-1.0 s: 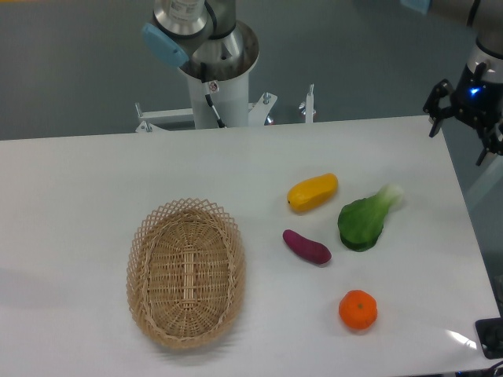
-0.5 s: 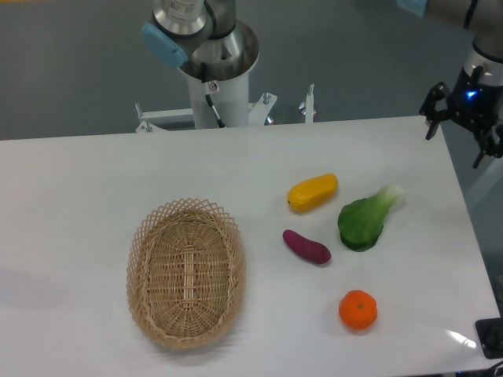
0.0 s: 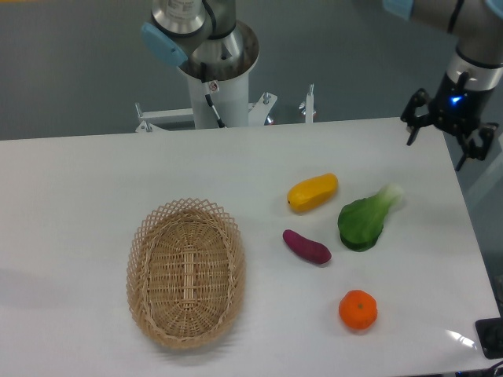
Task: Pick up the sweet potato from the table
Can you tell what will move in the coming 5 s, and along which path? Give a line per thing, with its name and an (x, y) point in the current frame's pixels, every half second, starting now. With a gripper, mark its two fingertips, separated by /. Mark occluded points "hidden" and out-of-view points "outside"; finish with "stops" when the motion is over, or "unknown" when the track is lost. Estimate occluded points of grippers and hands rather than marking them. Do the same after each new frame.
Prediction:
purple sweet potato: (307, 247) (307, 247) (307, 247) (307, 247) (307, 247) (307, 247) (307, 247) (307, 247) (311, 246) (316, 246) (339, 250)
gripper: (456, 167)/(411, 144) (413, 183)/(367, 166) (358, 223)/(313, 217) (351, 238)/(310, 247) (338, 242)/(298, 253) (334, 244)/(295, 254) (329, 247)/(294, 255) (330, 246)/(296, 255) (326, 249)/(302, 255) (325, 253)/(311, 256) (345, 255)/(331, 259)

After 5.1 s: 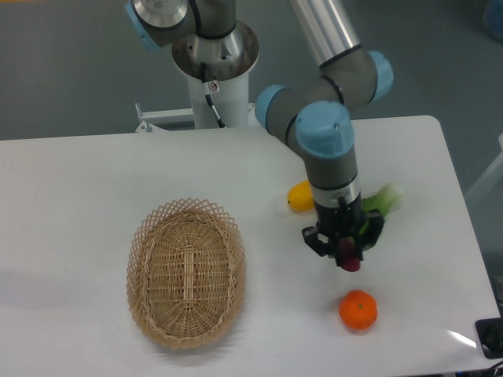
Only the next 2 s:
purple sweet potato: (345, 251) (385, 213) (419, 179) (431, 156) (429, 157)
gripper: (356, 257)/(341, 261) (403, 232)/(387, 236) (427, 184)/(411, 183) (439, 167)/(423, 165) (437, 168)/(422, 166)

